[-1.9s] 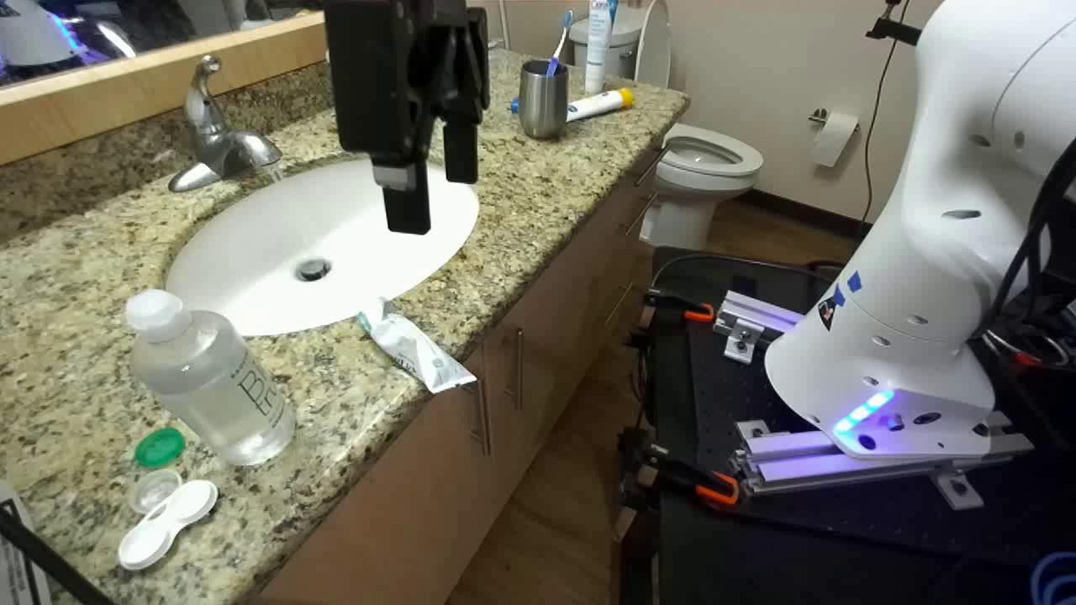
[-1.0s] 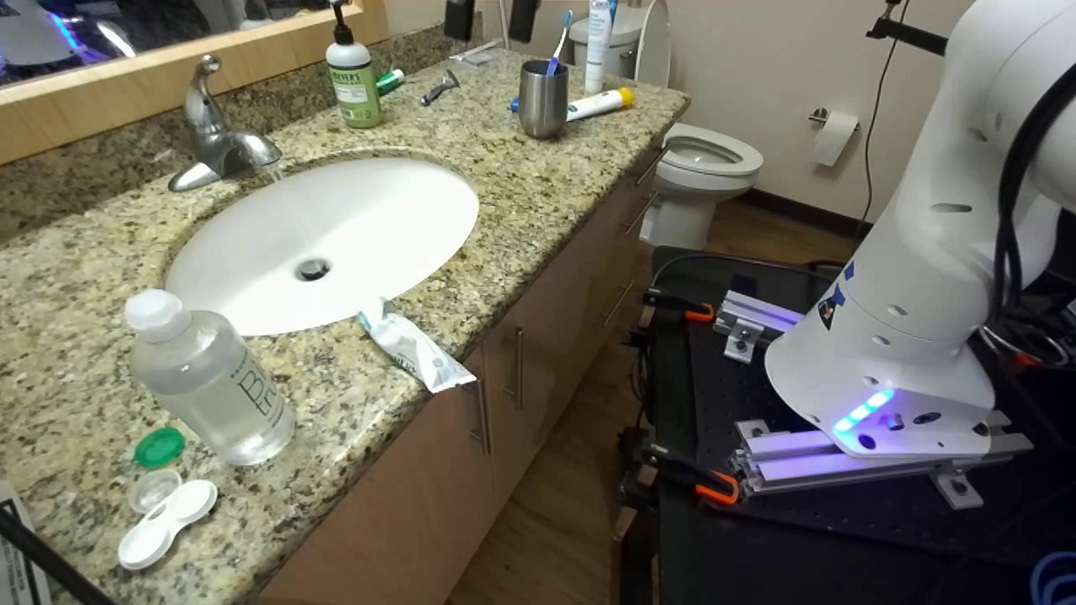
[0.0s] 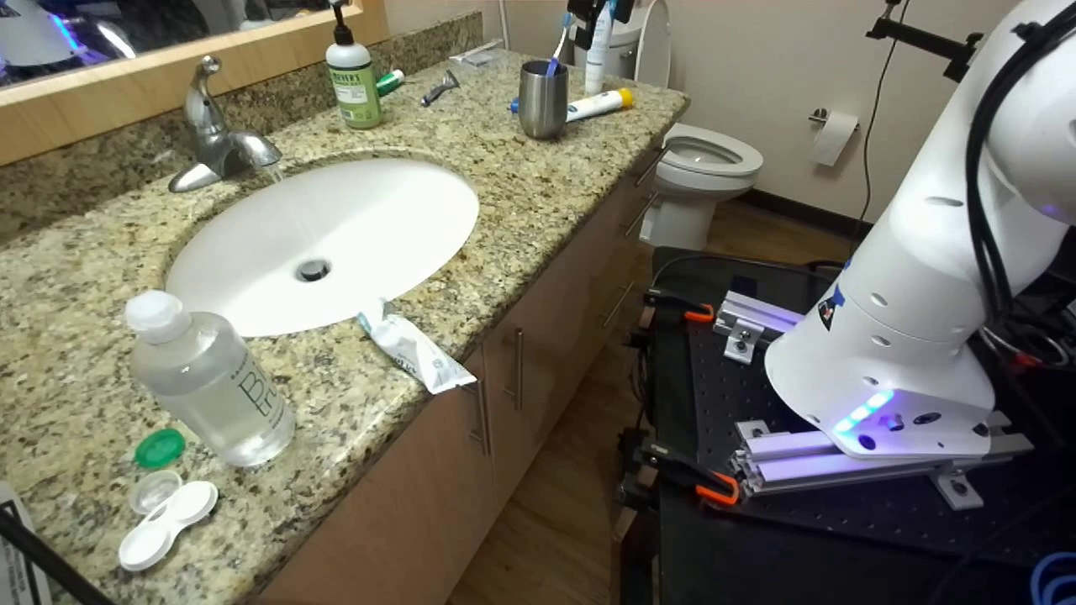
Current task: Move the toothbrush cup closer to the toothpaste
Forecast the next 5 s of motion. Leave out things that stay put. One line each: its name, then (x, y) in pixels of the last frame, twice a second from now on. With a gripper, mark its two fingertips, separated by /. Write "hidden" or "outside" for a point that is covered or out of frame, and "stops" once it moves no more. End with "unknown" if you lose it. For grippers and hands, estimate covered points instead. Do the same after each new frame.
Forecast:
steel cup: (543, 99) (543, 99) (543, 99) (543, 99) (543, 99) (543, 99) (543, 99) (542, 99) (540, 97) (530, 79) (492, 44)
black robot gripper: (582, 47)/(622, 22) (579, 54)/(615, 24) (565, 47)/(597, 15) (539, 38)/(575, 9) (523, 57)/(562, 31) (507, 76)/(548, 54) (501, 88)/(538, 69) (508, 90)/(533, 72) (514, 90)/(527, 78) (512, 72)/(517, 66) (477, 38)/(481, 30)

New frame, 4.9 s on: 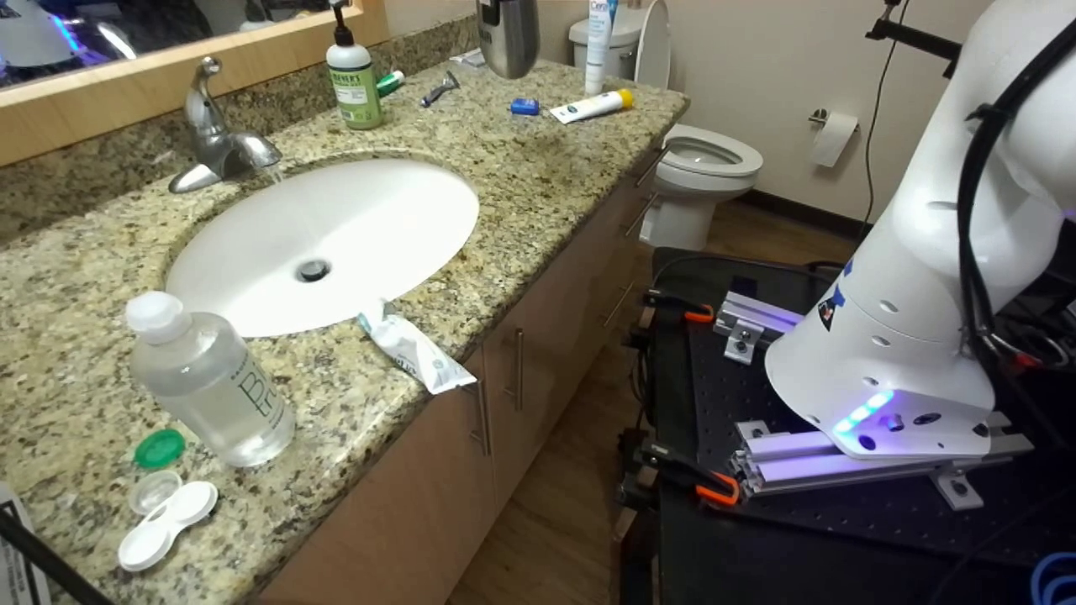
steel cup: (508, 30) (449, 81) (447, 117) (449, 151) (449, 185) (435, 208) (447, 224) (461, 239) (475, 245) stops
blue and white toothbrush: hidden (415, 47) (412, 78) (409, 111) (406, 144) (397, 176) (411, 190) (425, 203) (439, 210) stops
black robot gripper: (491, 24)/(496, 17) (437, 77)/(439, 67) (438, 115)/(439, 104) (442, 151)/(444, 140) (445, 188)/(446, 176) (438, 223)/(441, 211) (448, 234)/(451, 222) (460, 244)/(462, 232) (472, 249)/(473, 238) (476, 247)/(476, 235) (472, 227)/(473, 207)

